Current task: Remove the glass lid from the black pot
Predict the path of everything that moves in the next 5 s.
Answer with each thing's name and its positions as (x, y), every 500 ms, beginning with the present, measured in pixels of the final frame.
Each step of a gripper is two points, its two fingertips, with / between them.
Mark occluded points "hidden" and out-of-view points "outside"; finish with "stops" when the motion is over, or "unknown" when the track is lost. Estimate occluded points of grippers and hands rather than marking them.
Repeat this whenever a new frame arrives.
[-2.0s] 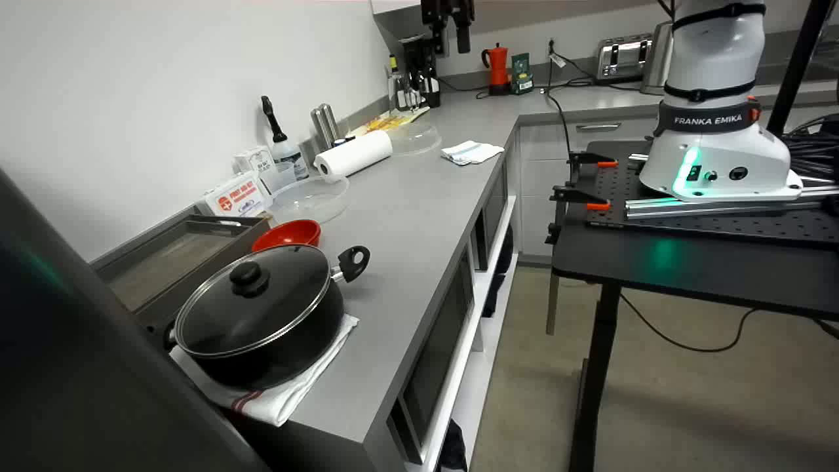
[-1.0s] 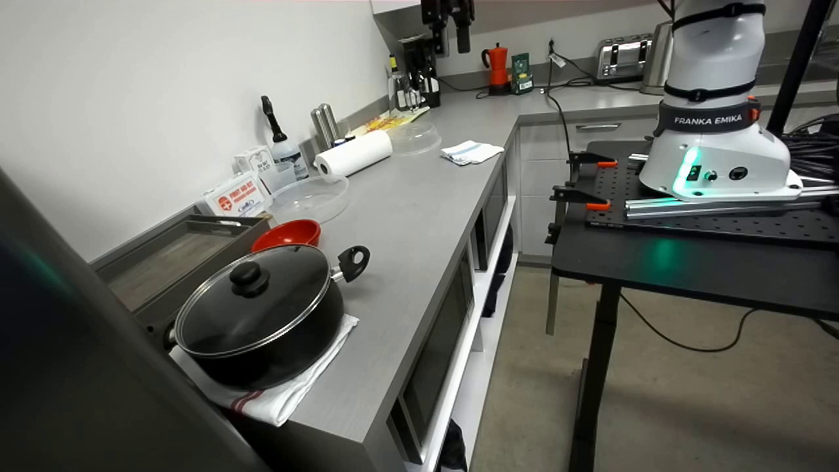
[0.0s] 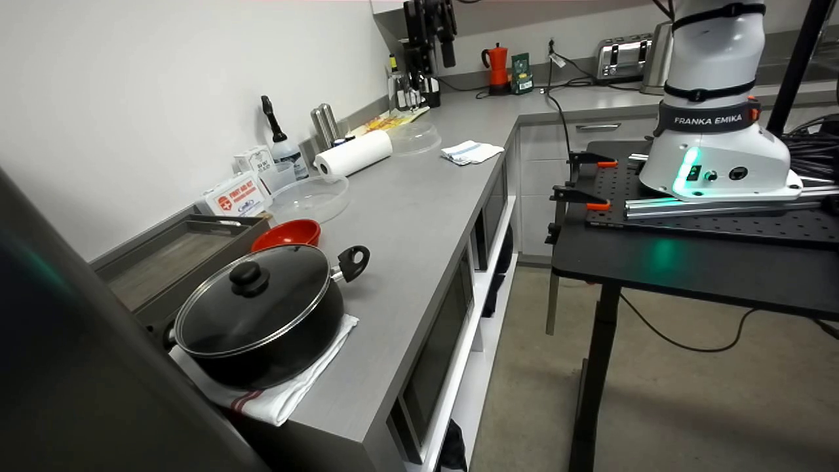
gripper: (448, 68)/(430, 79) (415, 83)/(403, 99) (377, 102)/(369, 122) (339, 119)/(336, 143) (303, 143)/(302, 171) (274, 176)/(270, 208) (262, 197)/(255, 232) (265, 221)/(258, 257) (258, 232)/(251, 270) (256, 242)/(247, 280) (257, 247)/(246, 282)

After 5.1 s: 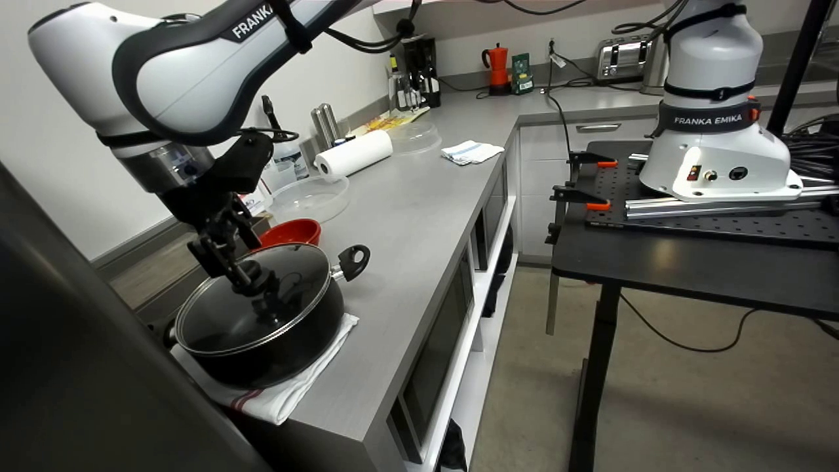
glass lid with black knob: (252, 298) (252, 298) (241, 293) (230, 289) (213, 270) (213, 220) (233, 165) (275, 141) (326, 131) (349, 126) (371, 120)
gripper: (256, 248)/(246, 283) (255, 263)/(249, 282) (255, 264)/(249, 283) (244, 261)/(238, 280) (220, 238)/(210, 256) (216, 187)/(205, 201) (242, 141)/(231, 151) (280, 119)/(270, 127) (331, 112)/(320, 118) (369, 108)/(357, 114) (386, 103)/(373, 107)

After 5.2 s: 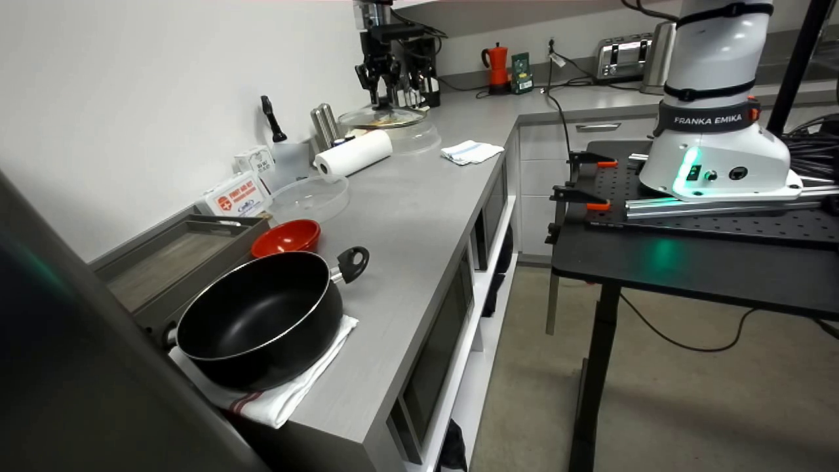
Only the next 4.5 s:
glass lid with black knob: (380, 118) (386, 128) (391, 136) (398, 145) (406, 155) (410, 164) stops
gripper: (390, 103)/(377, 106) (394, 115)/(381, 119) (397, 123)/(384, 128) (404, 131)/(391, 135) (411, 142)/(399, 147) (415, 151)/(403, 156) (417, 155)/(405, 160) (419, 156)/(407, 161) (418, 156)/(405, 161) (418, 148)/(396, 156)

